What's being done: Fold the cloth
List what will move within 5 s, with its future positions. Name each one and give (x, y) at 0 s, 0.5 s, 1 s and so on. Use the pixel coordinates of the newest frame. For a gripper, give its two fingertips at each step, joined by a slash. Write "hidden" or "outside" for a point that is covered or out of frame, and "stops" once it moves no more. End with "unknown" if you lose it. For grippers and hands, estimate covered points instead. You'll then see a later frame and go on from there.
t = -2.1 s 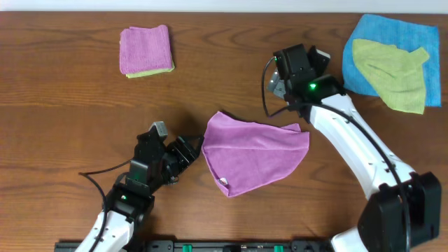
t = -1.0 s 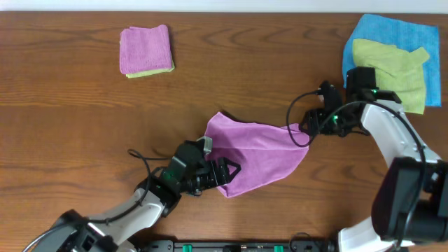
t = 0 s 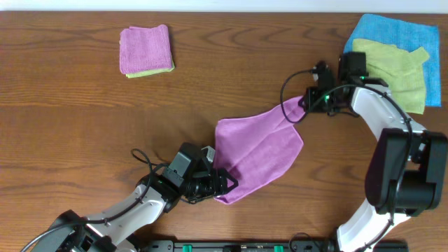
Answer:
purple cloth with white tag: (256, 149) (252, 139) (245, 140) (247, 142) (249, 145) (255, 149) (260, 153) (260, 153) (259, 153) (256, 152) (252, 151)
robot's right gripper: (301, 100)/(301, 100) (270, 65)/(288, 61) (273, 104)/(303, 97) (270, 127)/(289, 120) (275, 136)/(278, 135) (304, 156)/(304, 156) (300, 142)/(335, 147) (288, 167)/(319, 172) (283, 174)/(311, 177) (295, 166)/(295, 166) (280, 152)/(280, 152)

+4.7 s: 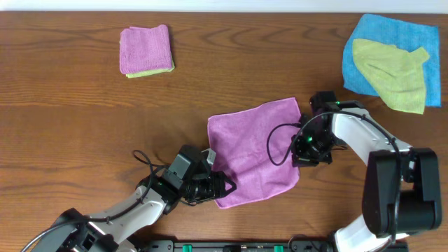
purple cloth with white tag: (255, 152) (249, 150) (250, 150) (250, 150) (251, 150) (252, 151) (253, 151) (250, 147) (248, 143) stops
robot's right gripper: (293, 164)/(293, 164) (268, 147)/(270, 147) (258, 136)/(287, 139) (266, 146)/(293, 144) (268, 140)/(287, 135) (278, 153)/(298, 151) (287, 162)/(287, 162) (269, 132)/(269, 132) (240, 119)/(270, 125) (253, 130)/(281, 129) (264, 127)/(280, 128)

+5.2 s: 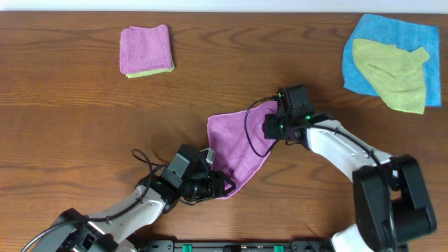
robot's right gripper: (263, 128)/(274, 128) (266, 129)/(266, 129) (248, 119)/(261, 123) (249, 122)/(265, 124) (260, 119)/(274, 115) (250, 118)/(261, 114) (247, 120)/(254, 118) (248, 125)/(256, 123) (242, 126)/(249, 122) (246, 126)/(246, 126) (262, 147)/(262, 147)

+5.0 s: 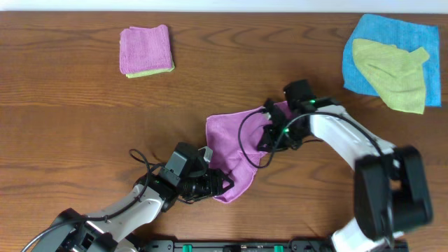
purple cloth with white tag: (246, 145) (252, 148) (256, 151) (260, 153) (260, 153) (260, 153) (260, 153) (260, 153) (260, 153) (260, 150) (261, 148)
robot's left gripper: (218, 188)/(233, 184) (218, 188)/(233, 184) (218, 188)/(233, 184) (218, 188)/(233, 184) (223, 197)/(237, 194) (215, 206)/(233, 204) (220, 156)/(245, 156) (221, 123)/(248, 123) (217, 116)/(234, 115) (210, 113)/(233, 112) (210, 107)/(237, 103)
robot's right gripper: (259, 148)/(259, 148) (294, 159)/(294, 159) (306, 176)/(306, 176) (316, 185)/(316, 185) (304, 178)/(327, 183) (294, 136)/(319, 139) (285, 119)/(285, 119) (282, 115)/(282, 115) (285, 111)/(285, 111) (285, 110)/(285, 110) (290, 109)/(290, 109)

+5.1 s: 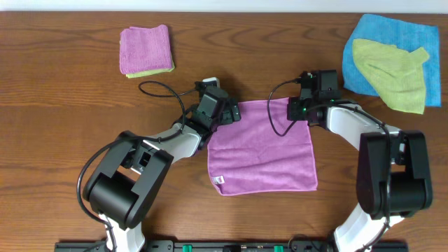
purple cloth with white tag: (261, 147) (270, 142) (279, 138) stops
robot's left gripper: (210, 106)/(236, 102) (207, 100)/(235, 95) (204, 94)/(235, 94) (210, 143)/(240, 146) (211, 172)/(241, 175) (212, 173)/(241, 170) (221, 172)/(233, 167) (229, 168)/(230, 168) (230, 162)/(230, 162) stops
robot's right gripper: (293, 108)/(293, 108) (303, 105)/(303, 105) (285, 109)/(315, 112) (288, 138)/(317, 144) (291, 170)/(319, 181) (299, 173)/(326, 189) (299, 173)/(327, 188) (300, 178)/(328, 194) (301, 181)/(326, 197) (304, 179)/(316, 187) (305, 181)/(315, 187)

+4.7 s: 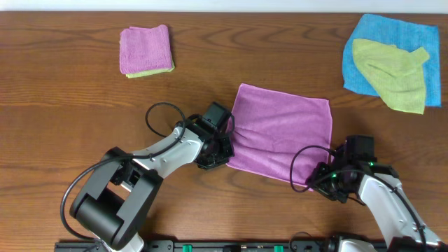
purple cloth with white tag: (280, 137) (280, 137) (280, 137) (280, 137) (281, 137) (283, 133) (284, 128) (286, 123) (284, 121) (282, 119) (282, 117)
robot's left gripper: (227, 160)/(228, 160) (227, 160)/(228, 160) (227, 160)/(228, 159) (227, 159)/(228, 159) (229, 161)/(230, 161) (239, 149)/(239, 149) (239, 141)/(240, 141) (248, 122)/(249, 122) (242, 112)/(242, 111) (244, 103)/(244, 103) (243, 101)/(244, 101)
robot's right gripper: (307, 182)/(313, 186) (300, 179)/(318, 192) (310, 190)/(317, 197) (318, 189)/(319, 190) (319, 193)/(319, 193) (324, 173)/(324, 173) (328, 165)/(328, 165) (329, 152)/(329, 152) (338, 142)/(338, 142) (337, 135)/(337, 135) (334, 125)/(334, 125)

